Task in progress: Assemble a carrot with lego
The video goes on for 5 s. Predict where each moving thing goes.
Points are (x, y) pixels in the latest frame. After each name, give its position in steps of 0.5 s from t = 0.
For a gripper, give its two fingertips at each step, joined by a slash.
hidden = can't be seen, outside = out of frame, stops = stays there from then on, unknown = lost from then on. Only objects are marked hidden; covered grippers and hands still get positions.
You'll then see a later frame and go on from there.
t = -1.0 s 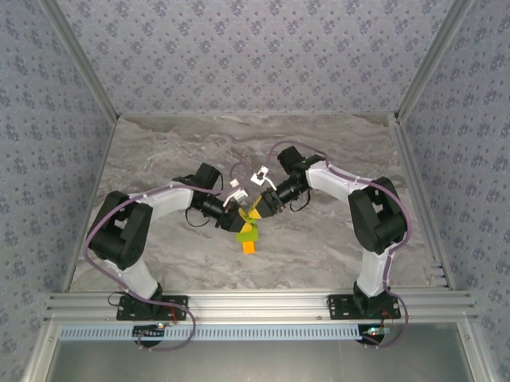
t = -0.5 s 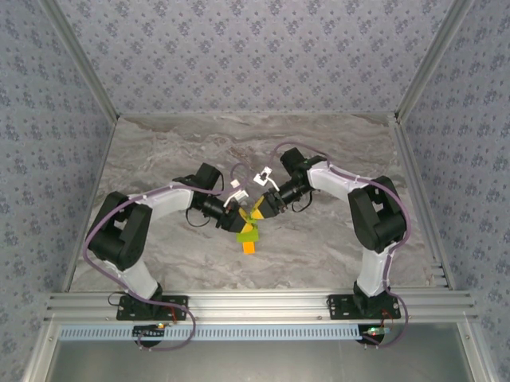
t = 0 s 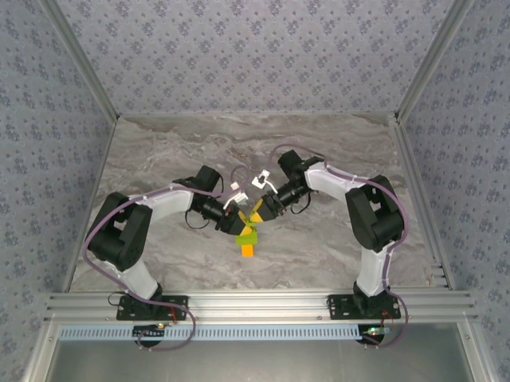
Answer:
green and orange lego stack: (247, 243) (246, 245) (245, 246) (244, 244) (242, 244) (232, 250) (209, 261) (186, 272) (171, 280) stops
green lego piece: (247, 224) (246, 227) (245, 228) (244, 226) (242, 226) (241, 224) (241, 216) (240, 207) (241, 198) (244, 185) (246, 180)
robot's left gripper: (250, 227)/(250, 230) (249, 229)/(250, 232) (248, 229)/(249, 232) (247, 226)/(248, 229) (245, 226)/(246, 230) (244, 229)/(245, 232) (243, 227)/(244, 231) (239, 212)/(240, 216) (240, 205)/(241, 209) (241, 192)/(245, 197) (241, 184)/(246, 189)
robot's right gripper: (252, 220)/(252, 218) (252, 223)/(252, 221) (251, 224)/(251, 222) (250, 221)/(249, 219) (249, 221)/(248, 220) (248, 225)/(247, 223) (247, 225)/(246, 222) (249, 237)/(251, 230) (265, 223)/(275, 214) (295, 204)/(320, 198) (308, 207)/(336, 206)

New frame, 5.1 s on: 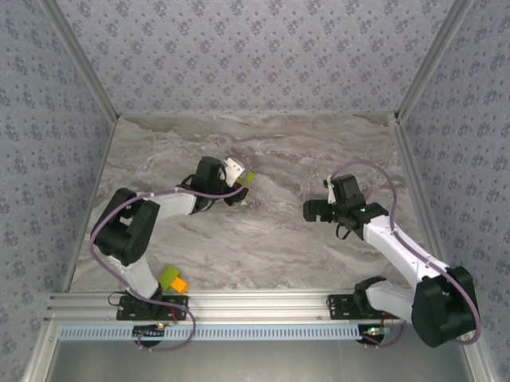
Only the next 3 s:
green lego piece: (246, 180) (250, 189) (251, 195) stops
robot's left gripper: (241, 184)/(247, 189) (248, 189)/(255, 195) (241, 184)/(259, 200) (171, 173)/(200, 179) (140, 191)/(166, 185) (138, 186)/(163, 180) (153, 184)/(178, 183)
robot's right gripper: (308, 209)/(335, 208) (302, 212)/(329, 211) (300, 214)/(327, 212) (310, 202)/(339, 200) (340, 187)/(368, 190) (344, 179)/(372, 182) (344, 182)/(372, 186)

